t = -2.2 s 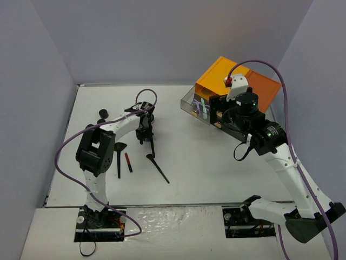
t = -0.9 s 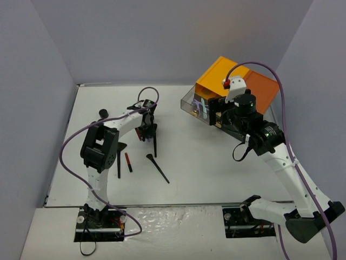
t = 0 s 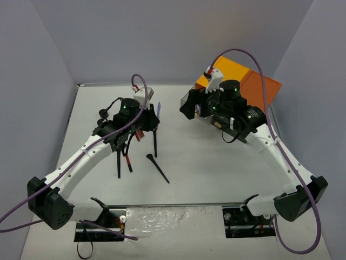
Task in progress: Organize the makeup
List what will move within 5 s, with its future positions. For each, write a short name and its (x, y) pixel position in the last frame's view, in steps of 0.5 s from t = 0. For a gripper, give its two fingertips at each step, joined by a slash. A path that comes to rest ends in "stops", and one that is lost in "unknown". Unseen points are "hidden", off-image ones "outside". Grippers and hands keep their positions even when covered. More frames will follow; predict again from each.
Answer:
lavender makeup tool: (158, 115) (171, 113) (175, 111) (176, 109) (202, 106) (202, 106) (202, 106) (204, 103) (207, 101) hidden hidden
small clear drawer of yellow box: (201, 105) (201, 105) (201, 105) (201, 105) (201, 105) (201, 105) (201, 105) (203, 102) (208, 97) (211, 94) (213, 92)
robot's left gripper: (157, 120)/(158, 120) (170, 120)/(171, 120) (172, 117)/(173, 117) (163, 114)/(178, 120) (154, 127)/(171, 133) (162, 124)/(178, 131) (177, 113)/(188, 118) (181, 110)/(192, 115) (187, 104)/(200, 108) (191, 99)/(204, 102) (191, 97)/(204, 99)
robot's right gripper: (180, 110)/(195, 105) (166, 110)/(177, 107) (169, 111)/(169, 111) (180, 106)/(180, 106) (209, 90)/(209, 90) (195, 96)/(208, 92) (215, 80)/(235, 79) (217, 84)/(236, 83) (216, 86)/(235, 84) stops

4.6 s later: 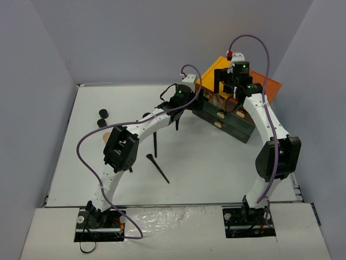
small clear drawer of orange box: (244, 110) (244, 110) (244, 110) (244, 110) (244, 110) (244, 110) (243, 111) (240, 114) (235, 121) stops
robot's left gripper: (191, 99)/(204, 101) (192, 96)/(204, 98) (190, 95)/(204, 97) (150, 97)/(170, 101) (100, 137)/(121, 136) (93, 143)/(115, 141) (92, 142)/(114, 140) (92, 141)/(114, 140) (93, 141)/(114, 140) (93, 141)/(115, 140) (88, 145)/(110, 142)
robot's right gripper: (215, 86)/(234, 85) (215, 87)/(234, 85) (216, 89)/(235, 88) (235, 97)/(254, 104) (226, 113)/(243, 120) (231, 112)/(245, 119) (235, 114)/(241, 116) (226, 124)/(233, 126) (207, 124)/(226, 129) (197, 109)/(217, 110) (151, 137)/(164, 130)

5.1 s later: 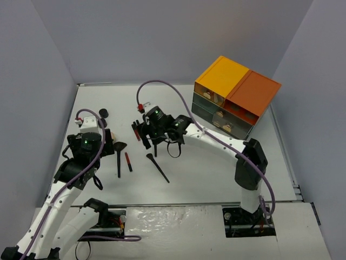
red lip gloss with black cap: (129, 162) hidden hidden (178, 95) (210, 103) (228, 115) (229, 122) (226, 122) stops
red lip gloss with black cap: (138, 131) (138, 131) (138, 131) (138, 131) (138, 131) (138, 131) (138, 131) (138, 131) (138, 131) (137, 131) (137, 123)
robot's left gripper: (83, 147)/(105, 143) (58, 158)/(83, 149) (60, 158)/(85, 150) (75, 150)/(98, 144) (89, 149)/(111, 146) (90, 146)/(111, 143) (88, 146)/(110, 143) (81, 146)/(103, 141) stops
robot's right gripper: (144, 144)/(156, 137) (126, 173)/(133, 167) (127, 163)/(128, 163) (144, 130)/(145, 129) (223, 105)/(225, 105) (232, 112)/(238, 110) (199, 102)/(212, 98) (149, 129)/(154, 127) (140, 127)/(143, 126) (139, 131)/(141, 130) (140, 131)/(141, 130)

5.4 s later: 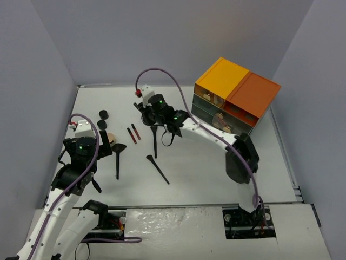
red lip gloss with black cap: (139, 110) (210, 100) hidden hidden hidden (229, 125) stops
red lip gloss with black cap: (136, 132) (139, 130) (140, 129) (140, 129) (138, 129) hidden (135, 132) (135, 132) hidden (230, 109) (233, 118)
robot's right gripper: (143, 114)/(144, 113) (214, 104)/(215, 103) (235, 118)/(236, 118) (218, 110)/(232, 106) (150, 125)/(160, 118) (135, 136)/(142, 131) (135, 135)/(139, 132) (138, 132)/(138, 131) (174, 96)/(175, 96) (236, 113)/(237, 112) (228, 115)/(241, 113)

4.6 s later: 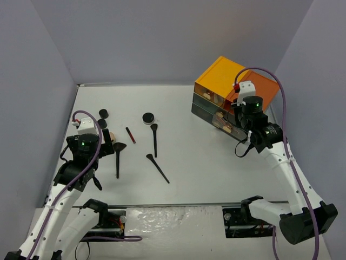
red lip gloss with black cap: (237, 112) (232, 119) (233, 119) (233, 121) (233, 121) (233, 121) hidden hidden hidden hidden hidden
red lip gloss with black cap: (131, 135) (131, 135) (131, 135) (131, 135) (131, 135) (133, 137) (186, 109) (227, 107) hidden hidden hidden
robot's right gripper: (237, 113)/(238, 113) (227, 114)/(240, 111) (161, 119)/(174, 110) (131, 137)/(140, 129) (128, 140)/(134, 135) (134, 138)/(135, 137) (165, 110)/(166, 109) (226, 109)/(227, 108) (232, 119)/(241, 117) (213, 120)/(230, 113) (197, 131)/(214, 123)

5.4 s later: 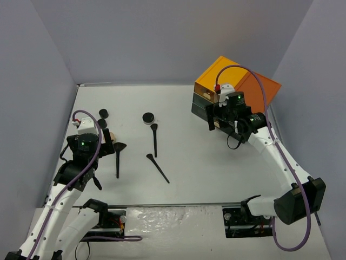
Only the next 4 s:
wide clear drawer of green box: (225, 112) (225, 112) (225, 112) (225, 112) (225, 112) (225, 112) (223, 114) (219, 119) (215, 124)
robot's right gripper: (209, 122)/(227, 116) (216, 114)/(235, 110) (200, 118)/(218, 109) (200, 126)/(216, 117) (204, 123)/(221, 115) (204, 123)/(219, 113) (202, 124)/(217, 114) (194, 135)/(209, 125) (187, 143)/(202, 133)

